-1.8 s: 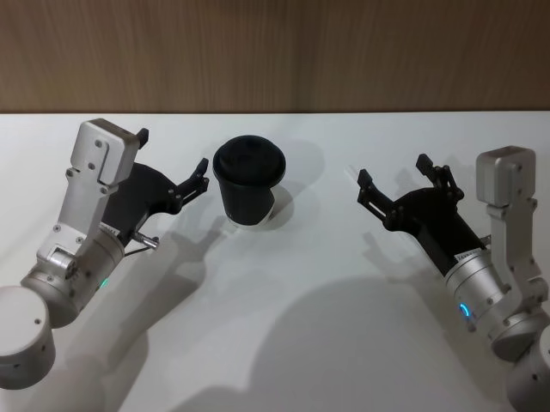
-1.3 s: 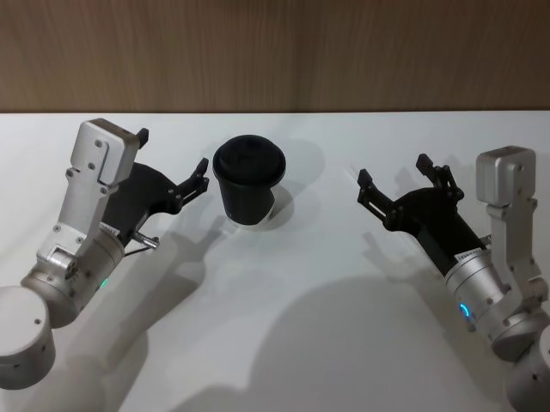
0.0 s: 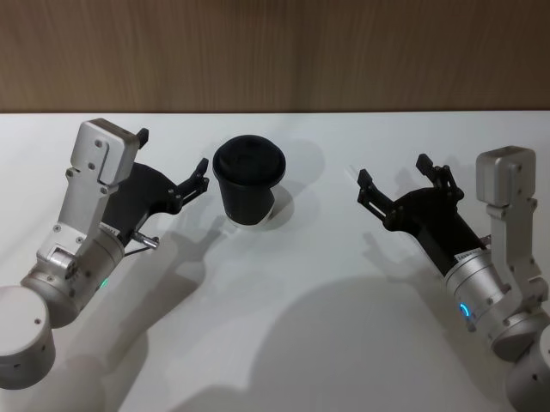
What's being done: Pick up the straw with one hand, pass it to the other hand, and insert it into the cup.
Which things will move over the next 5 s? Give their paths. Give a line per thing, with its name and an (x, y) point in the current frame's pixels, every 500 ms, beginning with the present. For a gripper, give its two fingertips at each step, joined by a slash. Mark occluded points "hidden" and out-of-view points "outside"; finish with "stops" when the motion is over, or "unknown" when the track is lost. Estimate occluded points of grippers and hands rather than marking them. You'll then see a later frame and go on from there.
robot's right gripper: (364, 174)/(421, 158) (365, 174)/(422, 158) (377, 175)/(430, 157) (384, 198)/(434, 178) (392, 224)/(442, 204) (397, 244)/(446, 223) (395, 253)/(444, 232) (393, 256)/(441, 234) (392, 256)/(433, 237) (403, 250)/(420, 243) (414, 248)/(416, 247)

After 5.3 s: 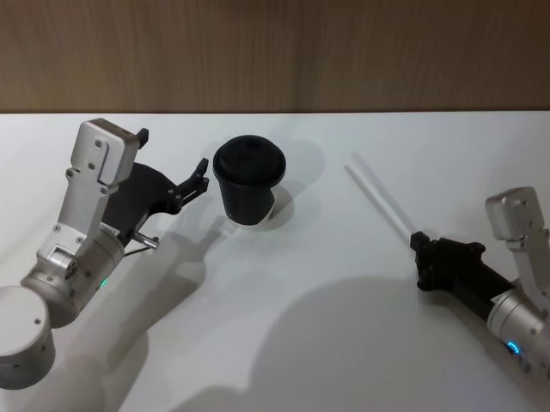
white straw: (390, 205) (385, 149) (361, 83) (304, 39) (254, 27) (242, 18) (237, 14) stops
robot's left gripper: (146, 132)/(203, 161) (146, 132)/(203, 162) (146, 132)/(203, 162) (146, 132)/(203, 162) (146, 132)/(203, 162) (146, 131)/(203, 161) (152, 114)/(210, 142) (167, 78)/(224, 106) (181, 31)/(230, 54) (181, 3)/(224, 18) outside
robot's right gripper: (416, 237)/(417, 236) (415, 191)/(416, 190) (396, 128)/(398, 127) (333, 80)/(335, 78) (280, 66)/(282, 65) (274, 57)/(276, 56) stops

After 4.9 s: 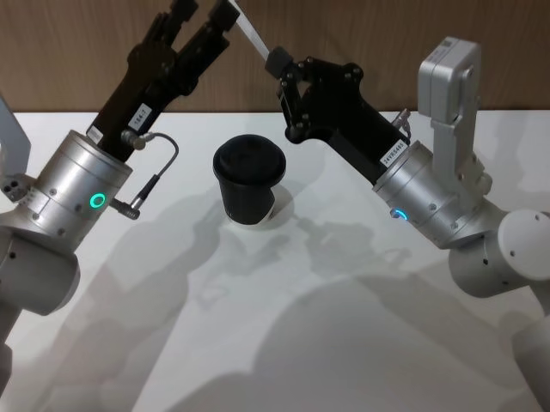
white straw: (236, 14) (236, 14) (236, 14) (236, 14) (236, 14) (234, 12) (235, 12) (237, 15) (233, 19) (230, 20) (229, 22)
robot's left gripper: outside/(229, 2) outside outside outside outside outside outside outside outside (240, 0)/(242, 1) (241, 9)/(243, 9)
robot's right gripper: (272, 54)/(274, 53) (272, 54)/(274, 53) (272, 54)/(274, 53) (272, 54)/(274, 53) (272, 54)/(274, 53) (272, 54)/(274, 53) (258, 59)/(280, 41) (244, 70)/(292, 30) (248, 75)/(304, 29) (283, 83)/(339, 40) (298, 88)/(355, 46)

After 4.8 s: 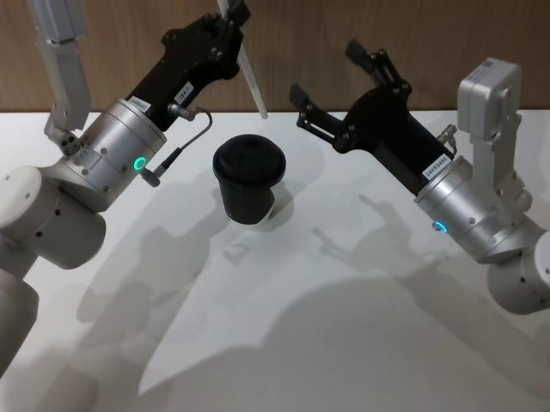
white straw: (229, 20) (229, 27) (230, 33) (231, 40) (237, 47) (241, 53) (239, 49) (240, 51) (235, 48) (236, 52) (239, 59)
robot's left gripper: (239, 3)/(241, 3) (245, 20)/(247, 20) (244, 28)/(246, 29) (243, 31)/(245, 32) (250, 42)/(252, 43) (252, 46)/(254, 46) (250, 42)/(252, 43) (251, 44)/(253, 45) (245, 41)/(247, 42) (249, 43)/(251, 44) (253, 50)/(255, 51)
robot's right gripper: (295, 87)/(351, 45) (302, 90)/(359, 48) stops

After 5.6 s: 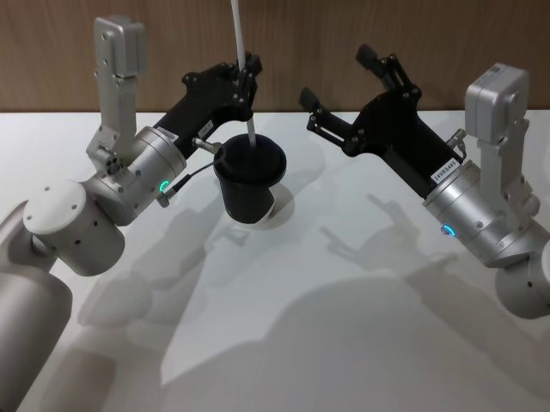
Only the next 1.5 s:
white straw: (242, 67) (245, 89) (248, 112) (250, 125)
robot's left gripper: (251, 58)/(255, 60) (246, 63)/(271, 73) (223, 75)/(271, 94) (205, 85)/(257, 106)

